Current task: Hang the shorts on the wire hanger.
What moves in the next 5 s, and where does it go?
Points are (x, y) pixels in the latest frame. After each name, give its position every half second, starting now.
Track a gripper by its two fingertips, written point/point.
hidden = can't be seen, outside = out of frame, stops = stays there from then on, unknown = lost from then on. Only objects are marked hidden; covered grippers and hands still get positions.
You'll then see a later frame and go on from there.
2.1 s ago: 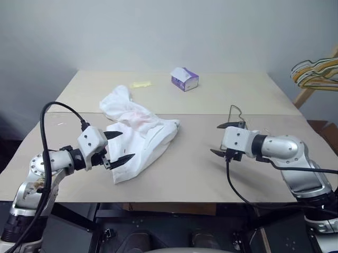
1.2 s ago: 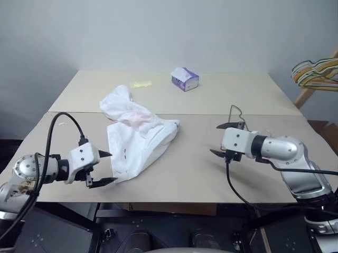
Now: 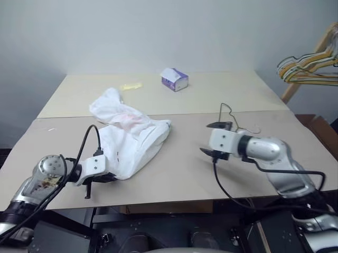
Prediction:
white shorts: (129, 135) (118, 152) (119, 153) (129, 149) (157, 143) (157, 137) (160, 127) (161, 124) (152, 151) (151, 156) (150, 156)
left gripper: (116, 176)/(117, 179) (92, 200)/(93, 204) (89, 203)/(89, 206) (96, 188)/(96, 191) (115, 163)/(115, 166) (129, 118)/(129, 121) (112, 132)/(112, 135) (98, 153)/(98, 155) (97, 196)/(97, 199) (92, 182)/(89, 204) (115, 143)/(115, 170)
right gripper: (206, 126)/(199, 148) (172, 130)/(175, 149) (156, 140)/(163, 152) (172, 143)/(173, 146) (201, 150)/(201, 153) (189, 114)/(189, 116) (194, 126)/(194, 129) (199, 142)/(199, 144) (202, 168)/(202, 170) (205, 158)/(209, 176) (208, 128)/(201, 144)

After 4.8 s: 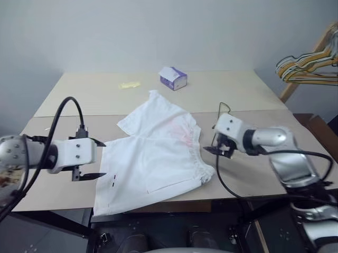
white shorts: (151, 156) (149, 157) (146, 158) (142, 159) (141, 160) (141, 160) (141, 160) (143, 159) stops
green wire hanger: (228, 126) (226, 125) (224, 123) (220, 121) (218, 120) (214, 114) (206, 98) (184, 89) (162, 80) (148, 72) (142, 65)
left gripper: (106, 146)/(107, 173) (128, 139)/(128, 166) (128, 142)/(127, 167) (143, 139)/(144, 166) (146, 140)/(147, 167) (148, 127)/(156, 149) (148, 111)/(162, 122) (144, 97)/(154, 105) (141, 84)/(146, 87) (138, 75)/(140, 77) (131, 75)/(134, 78)
right gripper: (212, 128)/(202, 148) (203, 128)/(199, 139) (222, 133)/(218, 143) (216, 132)/(211, 139) (216, 134)/(214, 137) (214, 128)/(213, 130) (210, 118)/(209, 120) (196, 120)/(195, 122) (183, 121)/(182, 123) (177, 122)/(176, 126) (191, 118)/(189, 132)

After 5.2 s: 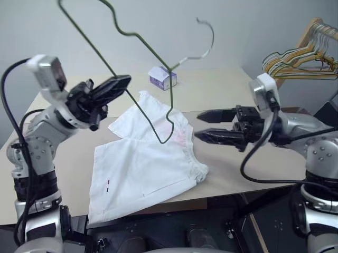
green wire hanger: (140, 62) (131, 46) (136, 52) (157, 66) (184, 82) (201, 121) (212, 138) (221, 152) (221, 155) (215, 155) (214, 151)
left gripper: (129, 75)/(132, 78) (110, 58)/(113, 61) (118, 63)/(121, 65) (124, 88)/(130, 94) (131, 117)/(140, 129) (139, 131)/(148, 148) (144, 134)/(152, 152) (148, 137)/(156, 156) (148, 138)/(156, 157) (148, 139)/(157, 159) (149, 140)/(158, 159)
right gripper: (196, 117)/(194, 134) (174, 135)/(173, 146) (165, 128)/(163, 135) (176, 131)/(175, 135) (191, 134)/(191, 136) (207, 159)/(207, 162) (217, 173)/(217, 175) (225, 185)/(225, 187) (226, 187)/(226, 189) (224, 187)/(224, 189) (227, 184)/(228, 186)

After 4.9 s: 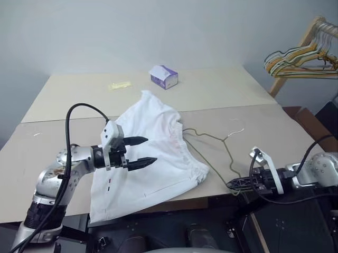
white shorts: (145, 158) (146, 157) (144, 159) (145, 159) (144, 159) (146, 158) (143, 159) (144, 156) (146, 151) (143, 150) (135, 155)
green wire hanger: (213, 151) (214, 150) (212, 153) (218, 144) (211, 151) (198, 146) (195, 146) (193, 137) (195, 120) (187, 112) (178, 116)
left gripper: (149, 139)/(158, 159) (149, 142)/(159, 161) (153, 144)/(162, 164) (153, 145)/(162, 165) (154, 145)/(163, 166) (155, 147)/(164, 168) (156, 149)/(165, 170) (157, 150)/(165, 171) (157, 152)/(166, 172) (159, 150)/(167, 171) (138, 93)/(150, 118)
right gripper: (226, 184)/(227, 186) (231, 184)/(231, 186) (234, 190)/(235, 192) (235, 178)/(236, 180) (232, 187)/(232, 189) (218, 176)/(218, 178) (215, 176)/(215, 179) (210, 168)/(210, 170) (206, 154)/(206, 156) (200, 145)/(200, 148) (200, 143)/(201, 145)

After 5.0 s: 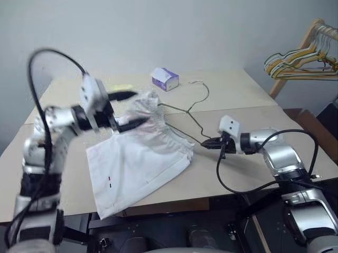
white shorts: (135, 155) (135, 159) (135, 159) (134, 159) (134, 158) (132, 157) (131, 156) (130, 155) (133, 153) (141, 150) (148, 147)
green wire hanger: (178, 116) (166, 125) (163, 123) (161, 123) (159, 121) (157, 116) (156, 110) (154, 104) (153, 100) (152, 97) (150, 94)
left gripper: (138, 93)/(150, 118) (136, 89)/(133, 117) (133, 108)/(128, 128) (128, 112)/(130, 120) (131, 109)/(132, 120) (130, 105)/(132, 117) (126, 100)/(131, 112) (123, 95)/(130, 106) (120, 92)/(128, 103) (117, 90)/(126, 101) (114, 87)/(124, 99)
right gripper: (200, 143)/(201, 145) (195, 143)/(195, 145) (194, 141)/(194, 143) (192, 141)/(193, 144) (190, 140)/(190, 142) (194, 136)/(193, 140) (205, 133)/(202, 138) (215, 129)/(210, 136) (208, 134)/(203, 139) (204, 131)/(201, 135) (200, 128)/(200, 130)

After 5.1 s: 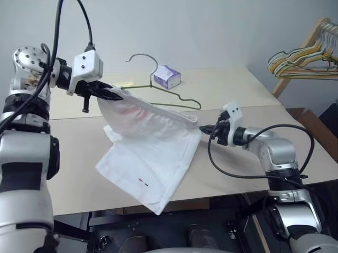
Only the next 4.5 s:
white shorts: (149, 146) (155, 147) (160, 143) (169, 134) (166, 133) (166, 134) (166, 134) (168, 132) (176, 125) (198, 122)
green wire hanger: (150, 94) (148, 100) (150, 101) (153, 92) (153, 94) (153, 95) (154, 96) (158, 90) (187, 73) (234, 74)
left gripper: (113, 87)/(124, 99) (111, 91)/(121, 103) (115, 93)/(123, 103) (117, 86)/(127, 96) (117, 90)/(128, 100) (118, 89)/(128, 100) (120, 88)/(130, 100) (120, 79)/(128, 98) (104, 53)/(117, 81) (123, 69)/(133, 97)
right gripper: (199, 127)/(200, 129) (203, 120)/(204, 122) (204, 106)/(205, 108) (193, 90)/(192, 93) (192, 91)/(191, 96) (197, 91)/(191, 104) (193, 95)/(185, 109) (195, 96)/(187, 105) (212, 95)/(208, 98) (243, 99)/(240, 102)

